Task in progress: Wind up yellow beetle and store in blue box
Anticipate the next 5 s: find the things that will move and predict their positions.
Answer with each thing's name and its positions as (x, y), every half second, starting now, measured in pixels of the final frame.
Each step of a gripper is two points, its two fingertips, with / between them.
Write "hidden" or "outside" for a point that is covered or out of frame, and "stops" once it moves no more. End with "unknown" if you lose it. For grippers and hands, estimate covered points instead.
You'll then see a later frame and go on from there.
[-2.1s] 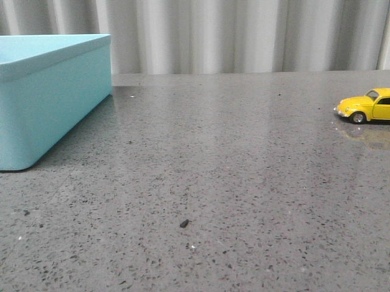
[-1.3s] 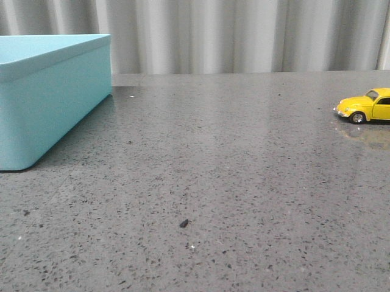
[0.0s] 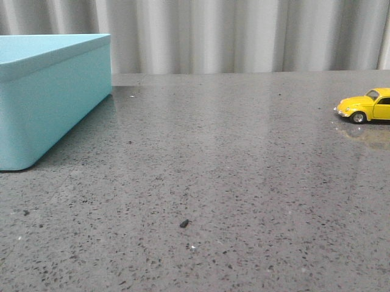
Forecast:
robot's right gripper: outside outside outside outside outside outside outside outside (364, 45)/(364, 45) (352, 77)/(352, 77) (352, 91)/(352, 91)

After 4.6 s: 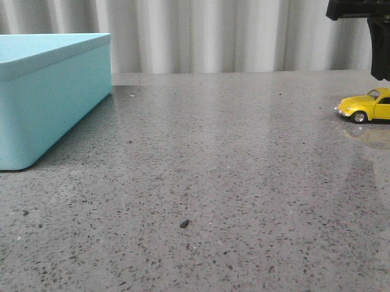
yellow toy beetle car: (380, 106) (381, 106) (383, 106) (382, 106) (380, 105) (312, 103) (170, 100) (143, 100) stops
robot's left gripper: outside outside outside outside outside outside outside outside outside outside outside/(124, 3)
robot's right gripper: (350, 80)/(350, 80) (353, 91)/(353, 91) (353, 92)/(353, 92) outside outside outside outside outside outside outside outside

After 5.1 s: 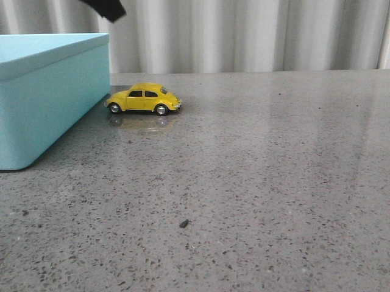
yellow toy beetle car: (143, 100) (143, 100) (143, 100) (143, 100) (143, 100) (145, 100) (147, 70) (148, 33) (148, 0) hidden hidden
robot's left gripper: (116, 4)/(125, 18) (146, 46)/(144, 65) (150, 71)/(148, 92) (155, 86)/(152, 105) (154, 92)/(152, 111) (154, 95)/(152, 108) (153, 96)/(151, 108) (155, 56)/(154, 66) outside outside outside

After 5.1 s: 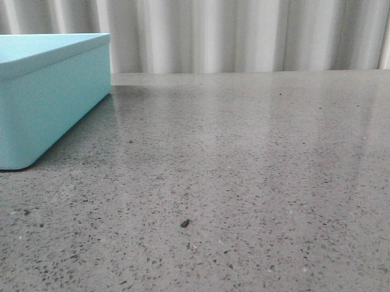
robot's left gripper: outside (30, 37)/(39, 41) (26, 83)/(35, 87) (34, 95)/(44, 98) (30, 95)/(45, 100) (23, 22)/(37, 25) outside outside outside outside outside

